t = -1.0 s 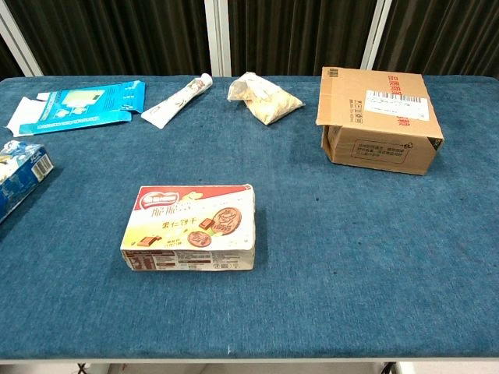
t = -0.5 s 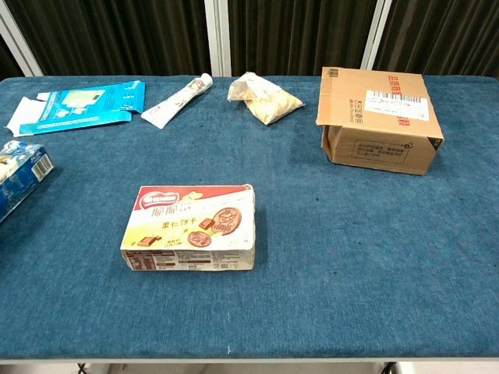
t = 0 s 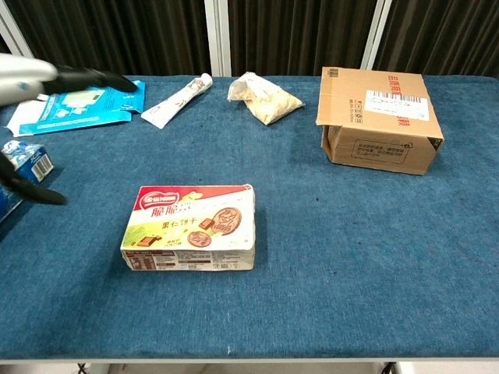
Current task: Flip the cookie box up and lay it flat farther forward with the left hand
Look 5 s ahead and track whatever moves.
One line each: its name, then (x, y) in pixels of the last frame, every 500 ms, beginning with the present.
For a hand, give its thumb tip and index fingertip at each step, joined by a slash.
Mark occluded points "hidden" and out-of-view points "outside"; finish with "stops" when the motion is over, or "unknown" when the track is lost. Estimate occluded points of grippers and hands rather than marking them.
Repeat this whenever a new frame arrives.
red and yellow cookie box: (189, 228) (189, 228) (189, 228) (189, 228) (194, 229) (202, 157) (226, 123) (231, 136) (215, 139) (194, 137) (178, 137)
white and black robot hand: (66, 201)/(136, 88) (186, 257)/(249, 158) (223, 256)/(264, 163) (229, 265)/(262, 178) (243, 259)/(263, 200) (246, 170)/(263, 113) (260, 113)/(267, 59) (253, 125)/(253, 73) (232, 134)/(233, 75) (197, 140)/(203, 60) (162, 143)/(181, 52)

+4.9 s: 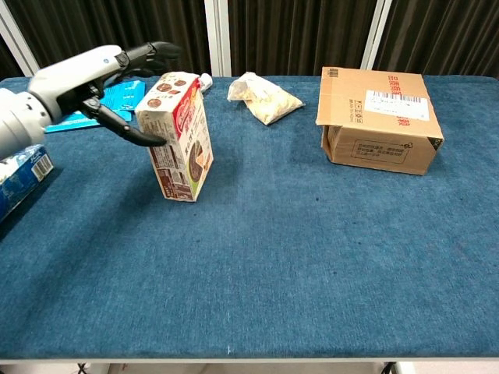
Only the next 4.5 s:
red and yellow cookie box: (177, 136) (182, 137) (182, 137) (180, 134) (184, 118) (215, 122) (224, 148) (227, 160) (229, 164) (229, 164)
white and black robot hand: (165, 142)/(180, 51) (147, 147)/(186, 55) (161, 149)/(207, 68) (171, 144)/(208, 79) (181, 123)/(206, 68) (205, 124)/(212, 69) (205, 164)/(212, 100) (158, 154)/(170, 76) (125, 139)/(139, 52) outside

